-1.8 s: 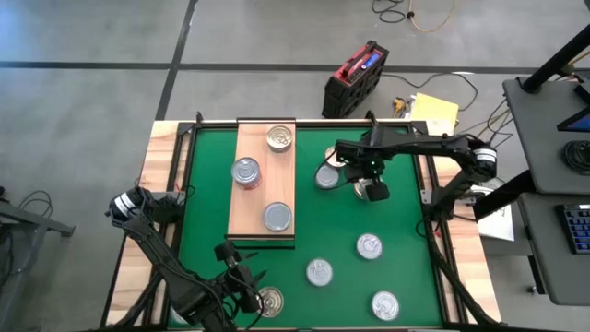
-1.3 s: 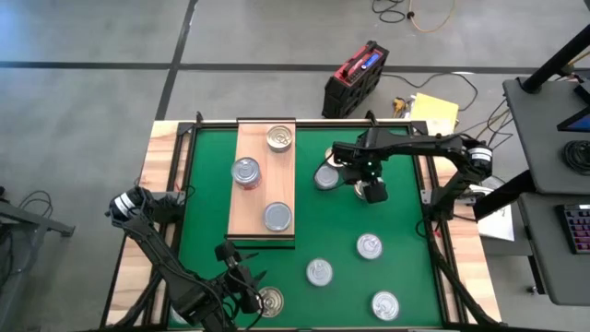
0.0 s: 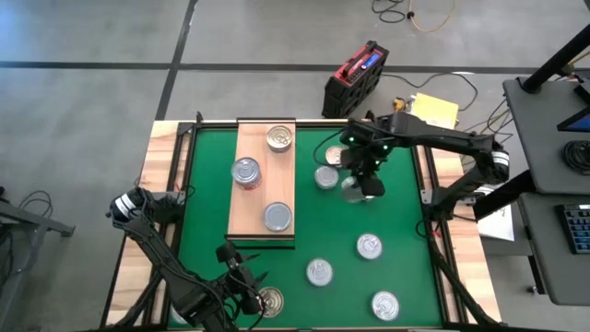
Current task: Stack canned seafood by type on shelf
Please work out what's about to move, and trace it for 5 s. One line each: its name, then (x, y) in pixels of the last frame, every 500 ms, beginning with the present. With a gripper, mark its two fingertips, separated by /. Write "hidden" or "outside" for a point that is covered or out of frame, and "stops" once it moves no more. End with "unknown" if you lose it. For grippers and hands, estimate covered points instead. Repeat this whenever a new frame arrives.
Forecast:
silver pull-tab can: (353, 189) (325, 189) (310, 185) (294, 181) (292, 177) stops
robot's left gripper: (260, 255)/(267, 271) (260, 256)/(267, 272) (259, 259)/(264, 275) (251, 259)/(256, 276) stops
robot's right gripper: (354, 186)/(352, 180) (329, 183)/(328, 177) (310, 173)/(310, 171) (299, 174)/(301, 174) (298, 171)/(300, 171) (296, 168)/(299, 168) (295, 167)/(299, 167) (292, 166)/(298, 163) (290, 171)/(298, 166) (292, 171)/(300, 163) (301, 168)/(306, 155)

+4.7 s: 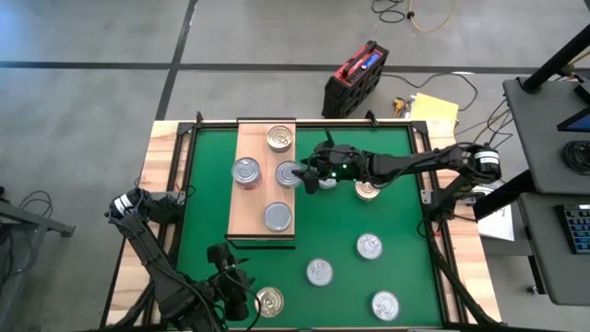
robot's left gripper: (249, 259)/(255, 276) (251, 257)/(258, 274) (254, 254)/(262, 271) (254, 254)/(262, 270) (254, 253)/(262, 270) (255, 252)/(263, 268) (259, 255)/(267, 272) (266, 263)/(274, 279) (267, 262)/(275, 278) (273, 257)/(279, 273) (302, 301)/(301, 320)
robot's right gripper: (292, 171)/(300, 161) (311, 173)/(314, 163) (310, 187)/(310, 187) (299, 184)/(299, 184) (295, 179)/(295, 179) (296, 178)/(296, 178) (308, 182)/(308, 182) (317, 196)/(317, 196) stops

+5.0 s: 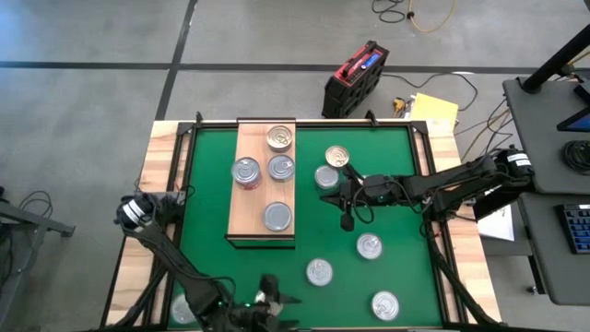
robot's left gripper: (302, 301)/(301, 320) (311, 293)/(304, 311) (283, 265)/(278, 283) (259, 215)/(261, 234) (252, 203)/(256, 220) (251, 210)/(252, 227) (249, 208)/(252, 226) (249, 208)/(251, 225) (249, 207)/(252, 225) (251, 208)/(254, 226) (257, 216)/(260, 234)
robot's right gripper: (320, 198)/(320, 198) (322, 198)/(322, 198) (331, 191)/(331, 191) (340, 181)/(341, 181) (352, 191)/(352, 191) (348, 172)/(348, 172) (344, 179)/(344, 179) (355, 174)/(356, 174) (364, 174)/(364, 174) (373, 184)/(373, 184) (368, 192)/(368, 192)

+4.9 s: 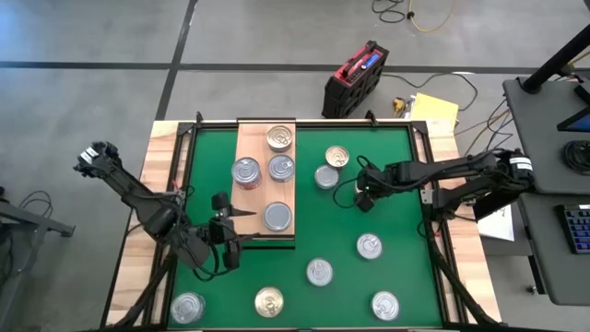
robot's left gripper: (256, 215)/(259, 232) (262, 223)/(265, 241) (267, 226)/(269, 244) stops
robot's right gripper: (368, 189)/(368, 189) (365, 202)/(366, 202) (358, 206)/(358, 206) (360, 209)/(360, 209) (379, 210)/(379, 210) (375, 194)/(375, 194) (368, 194)/(371, 191) (367, 197)/(372, 190) (368, 200)/(371, 195) (364, 194)/(364, 194) (357, 197)/(357, 197)

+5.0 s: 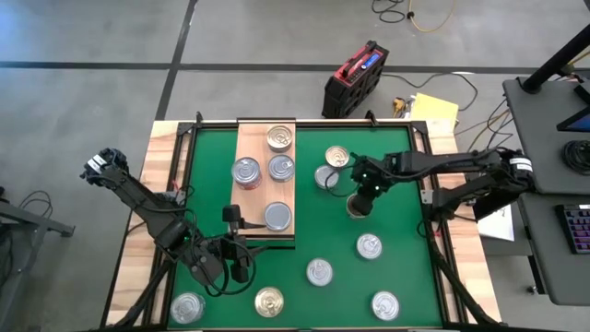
gold pull-tab can: (359, 206) (359, 206) (358, 206) (357, 206) (356, 207) (354, 208) (348, 213) (345, 218) stops
small metal tin: hidden hidden hidden hidden hidden hidden hidden (43, 113) (48, 96) stops
robot's left gripper: (266, 227)/(269, 245) (270, 230)/(272, 247) (270, 232)/(272, 249) (271, 231)/(272, 249) (270, 231)/(272, 248) (270, 231)/(271, 248) (270, 231)/(271, 248) (270, 231)/(271, 248) (268, 238)/(269, 255) (267, 240)/(268, 258) (268, 245)/(269, 263)
robot's right gripper: (357, 197)/(357, 197) (356, 198)/(356, 198) (356, 209)/(356, 209) (348, 213)/(348, 213) (355, 209)/(355, 209) (353, 216)/(353, 216) (345, 225)/(345, 225) (344, 232)/(344, 232) (338, 226)/(338, 226) (346, 216)/(346, 216) (336, 216)/(336, 216)

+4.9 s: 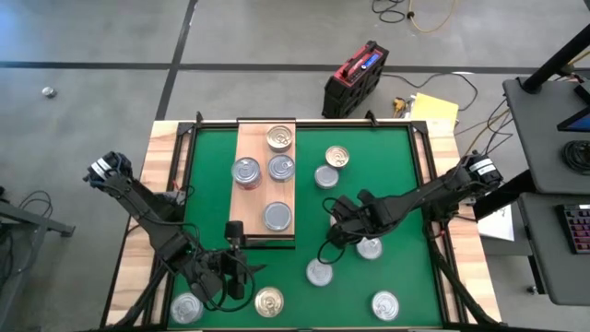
robot's right gripper: (339, 215)/(339, 215) (330, 218)/(330, 218) (330, 218)/(330, 218) (330, 218)/(330, 218) (331, 218)/(331, 218) (331, 218)/(331, 218) (331, 218)/(331, 218) (336, 220)/(336, 220) (353, 219)/(353, 219) (350, 210)/(350, 210) (351, 211)/(351, 211)

